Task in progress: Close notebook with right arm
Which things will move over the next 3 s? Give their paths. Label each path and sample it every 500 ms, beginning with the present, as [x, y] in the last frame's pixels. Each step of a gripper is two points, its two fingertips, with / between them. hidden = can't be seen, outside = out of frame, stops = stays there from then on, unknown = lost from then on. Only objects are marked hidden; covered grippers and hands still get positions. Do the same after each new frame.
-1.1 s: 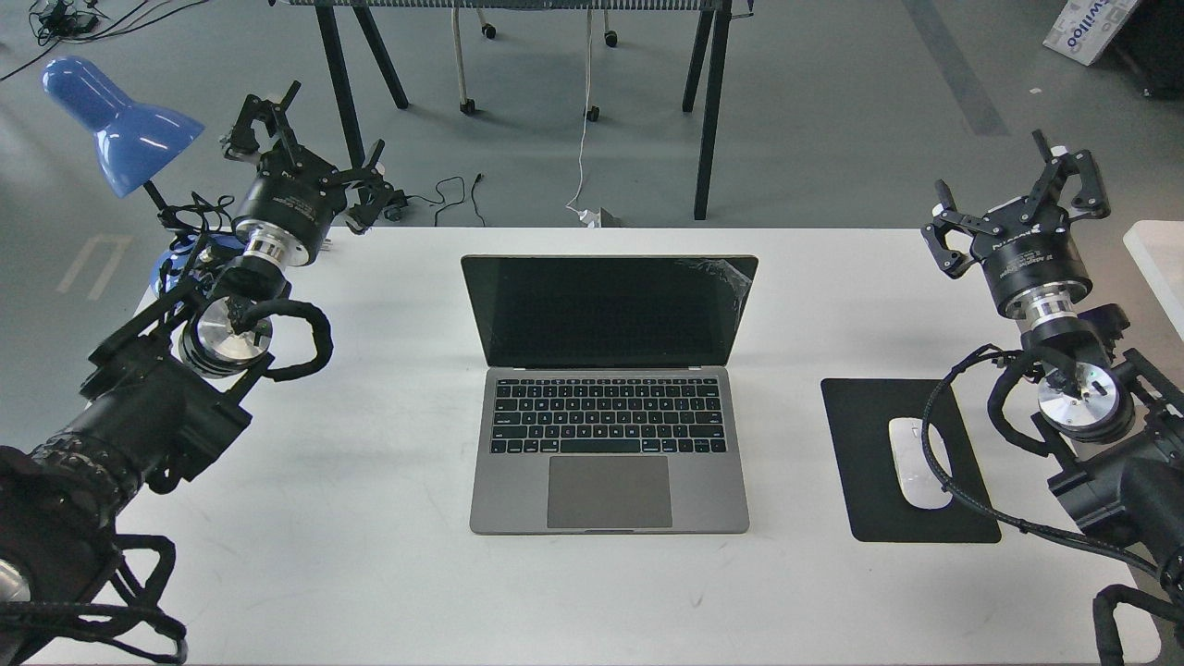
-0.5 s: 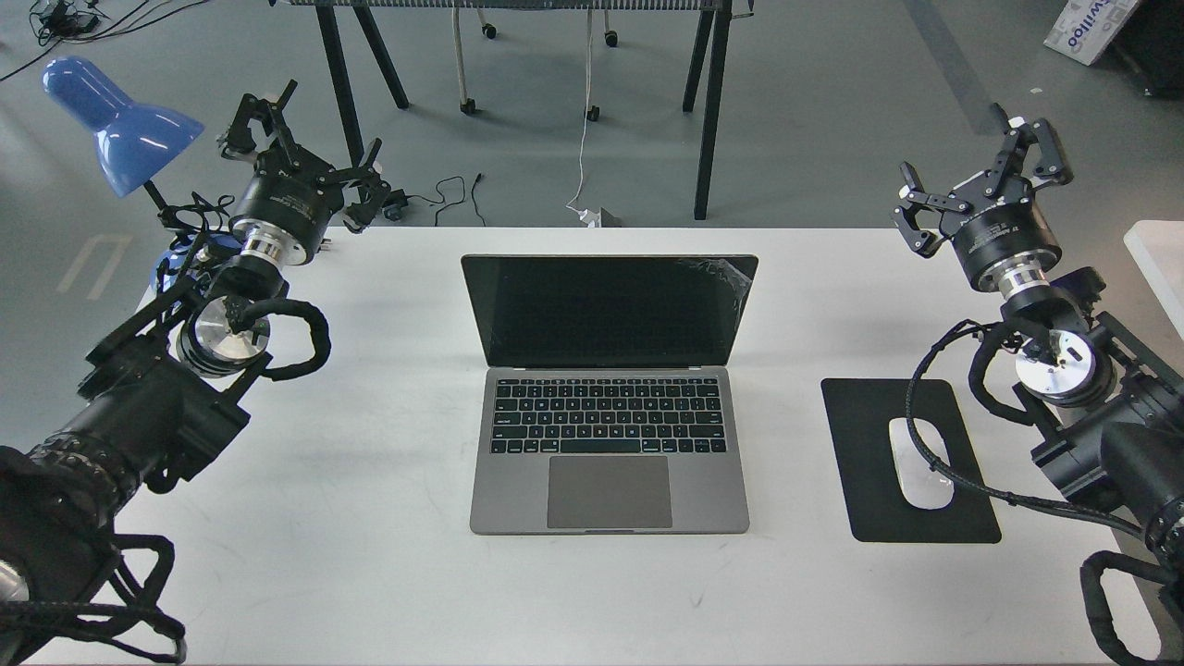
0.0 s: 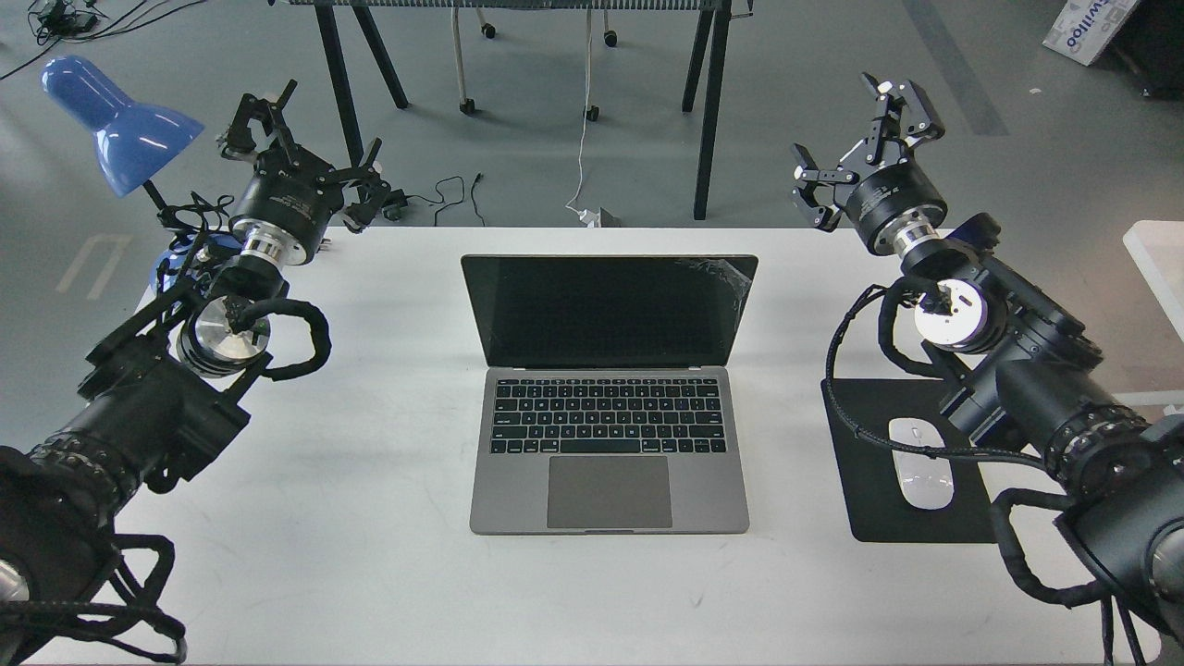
grey laptop: [609, 394] [609, 405] [609, 437] [609, 448] stops
robot's right gripper: [837, 83]/[777, 149] [729, 133]/[685, 205] [701, 233]/[674, 307] [655, 351]/[657, 418] [657, 391]/[671, 453] [691, 265]/[683, 333] [907, 61]/[839, 135]

